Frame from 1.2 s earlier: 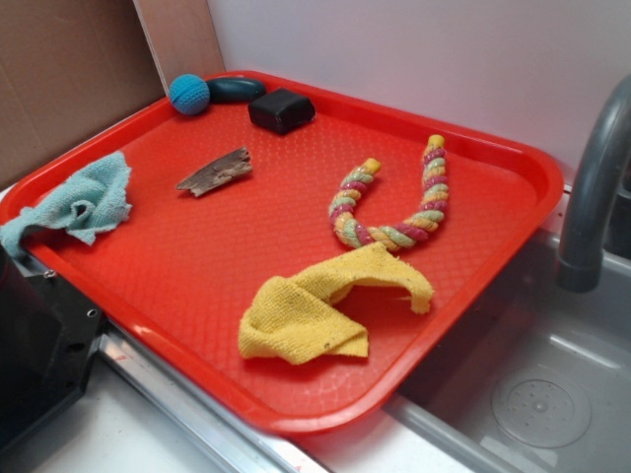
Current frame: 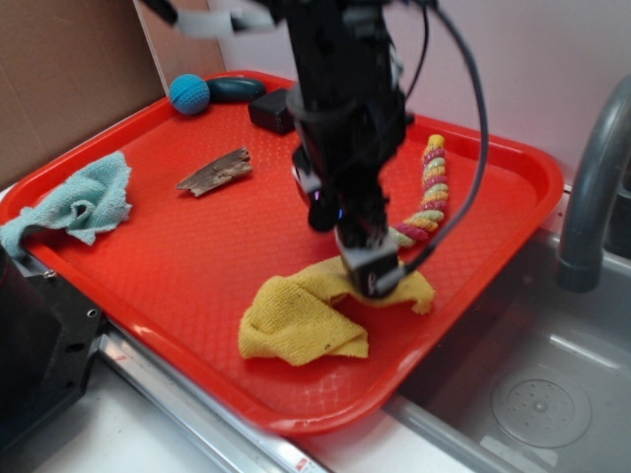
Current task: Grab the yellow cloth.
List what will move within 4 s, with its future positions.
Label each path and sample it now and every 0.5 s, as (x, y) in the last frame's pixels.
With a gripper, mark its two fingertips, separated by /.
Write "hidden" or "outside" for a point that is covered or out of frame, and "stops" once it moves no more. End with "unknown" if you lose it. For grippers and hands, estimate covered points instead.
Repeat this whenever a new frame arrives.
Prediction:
yellow cloth: (323, 306) (307, 316) (285, 323) (284, 321) (283, 316) (282, 312) (270, 258) (219, 109) (165, 0)
multicolored twisted rope: (393, 201) (424, 197) (433, 193) stops
robot's right gripper: (336, 210)/(377, 264) (350, 271)/(360, 325) (295, 209)/(310, 262) (277, 245)/(288, 304) (264, 295)/(277, 356) (275, 315)/(284, 350) (271, 270)/(280, 288) (218, 93)/(234, 98) outside

